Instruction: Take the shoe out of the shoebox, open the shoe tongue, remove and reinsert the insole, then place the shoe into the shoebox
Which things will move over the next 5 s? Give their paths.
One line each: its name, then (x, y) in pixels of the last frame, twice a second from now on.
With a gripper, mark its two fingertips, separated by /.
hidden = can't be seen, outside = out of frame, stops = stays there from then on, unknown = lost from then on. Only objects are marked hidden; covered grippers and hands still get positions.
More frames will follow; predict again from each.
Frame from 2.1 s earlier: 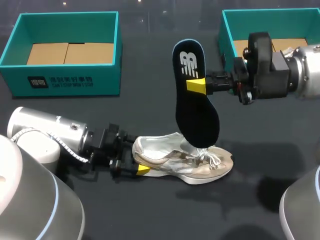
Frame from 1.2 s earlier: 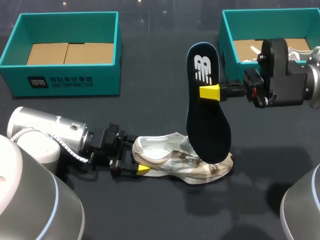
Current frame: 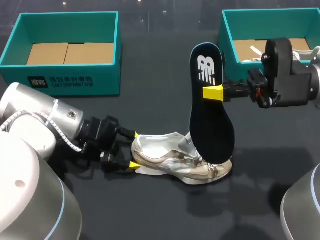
white and beige sneaker: (182, 160) (182, 160) (182, 160) (182, 160) (182, 160) (182, 160) (182, 160) (182, 160) (182, 160) (180, 161) (172, 164)
robot's left gripper: (142, 145)/(139, 167) (136, 142)/(132, 165) (136, 138)/(131, 160) (137, 136)/(133, 159) (138, 135)/(133, 157) (140, 131)/(134, 154) (153, 124)/(148, 146) (166, 132)/(163, 149) (169, 144)/(168, 152) (168, 149)/(168, 150) (163, 146)/(162, 147)

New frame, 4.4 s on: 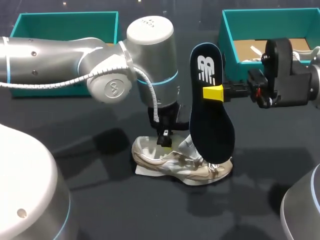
white and beige sneaker: (182, 160) (174, 164) (164, 165) (155, 167) (150, 168) (152, 171) stops
robot's left gripper: (169, 149)/(169, 150) (165, 147)/(164, 148) (160, 145)/(159, 146) (158, 144)/(157, 144) (156, 151)/(154, 151) (159, 155)/(158, 155) (166, 157)/(159, 157) (187, 131)/(160, 135) (174, 123)/(145, 129) (179, 90)/(154, 104) (172, 82)/(153, 100)

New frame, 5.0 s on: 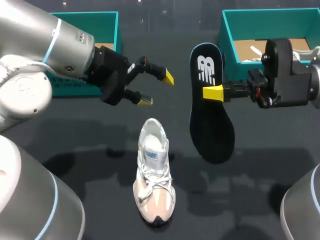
black and blue insole: (211, 104) (211, 104) (217, 95) (214, 77) (220, 68) (208, 68) (203, 68) (199, 69) (197, 70) (196, 70) (194, 71)
robot's left gripper: (172, 82)/(153, 100) (176, 71)/(166, 92) (176, 55)/(170, 78) (173, 53)/(168, 77) (173, 53)/(168, 76) (184, 56)/(179, 81) (187, 54)/(182, 78) (192, 52)/(187, 76) (193, 56)/(191, 69) (196, 60)/(194, 69) (195, 65)/(195, 66)
robot's right gripper: (202, 93)/(202, 93) (202, 93)/(202, 93) (210, 79)/(210, 78) (206, 61)/(206, 61) (213, 50)/(213, 50) (199, 47)/(199, 48) (193, 45)/(193, 46) (190, 47)/(190, 48) (190, 50)/(190, 52) stops

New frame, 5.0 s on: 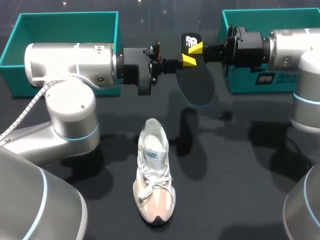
black and blue insole: (194, 71) (181, 71) (167, 71) (153, 71) (152, 57) (152, 48) (155, 57) (158, 66) (162, 73) (164, 74) (167, 74)
robot's left gripper: (195, 65)/(195, 66) (186, 64)/(185, 65) (162, 72)/(162, 74) (155, 73)/(155, 75) (156, 61)/(156, 62) (152, 58)/(153, 59) (156, 62)/(156, 62) (162, 66)/(163, 65) (164, 69)/(164, 68) (169, 70)/(169, 69) (169, 69)/(169, 68)
robot's right gripper: (188, 52)/(188, 54) (196, 46)/(194, 64) (207, 45)/(204, 70) (207, 45)/(204, 70) (207, 45)/(204, 70) (207, 45)/(204, 70) (207, 45)/(204, 70) (207, 45)/(204, 70) (207, 45)/(204, 70) (207, 44)/(207, 69) (201, 25)/(212, 52)

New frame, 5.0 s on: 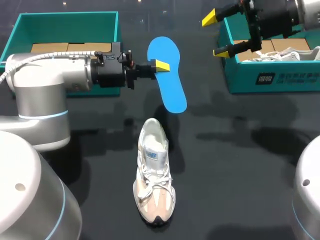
black and blue insole: (167, 74) (167, 74) (167, 74) (167, 74) (167, 74) (167, 74) (167, 74) (167, 74) (167, 74) (167, 74) (162, 62)
robot's left gripper: (169, 69)/(169, 68) (169, 69)/(169, 68) (169, 69)/(169, 68) (169, 69)/(169, 68) (169, 69)/(169, 68) (169, 69)/(169, 68) (169, 69)/(169, 68) (169, 69)/(169, 68) (169, 69)/(169, 68) (169, 69)/(169, 68) (166, 62)/(166, 62)
robot's right gripper: (201, 25)/(212, 52) (176, 13)/(200, 35) (149, 19)/(182, 32) (132, 26)/(169, 29) (123, 30)/(160, 29) (135, 26)/(172, 29) (165, 36)/(199, 47) (184, 45)/(212, 62) (191, 51)/(210, 73) (193, 52)/(201, 78) (191, 55)/(193, 81)

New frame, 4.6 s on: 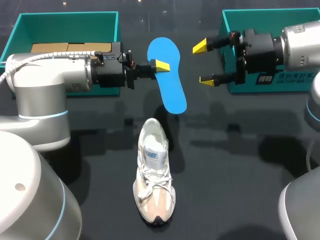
black and blue insole: (167, 74) (160, 59) (154, 46) (152, 45) (149, 43) (146, 53) (149, 61) (154, 71) (158, 69) (163, 68) (166, 68)
robot's left gripper: (169, 69)/(169, 68) (164, 59)/(164, 58) (157, 50)/(157, 51) (149, 50)/(149, 51) (151, 52)/(151, 54) (151, 61)/(151, 63) (153, 61)/(153, 63) (156, 66)/(156, 68) (161, 62)/(161, 64) (165, 63)/(165, 65) (167, 64)/(167, 65)
robot's right gripper: (193, 53)/(199, 78) (191, 55)/(193, 82) (192, 57)/(192, 84) (192, 57)/(192, 84) (192, 57)/(192, 84) (192, 57)/(192, 84) (192, 57)/(192, 83) (189, 60)/(190, 86) (177, 61)/(182, 85) (166, 68)/(169, 83) (163, 73)/(164, 81)

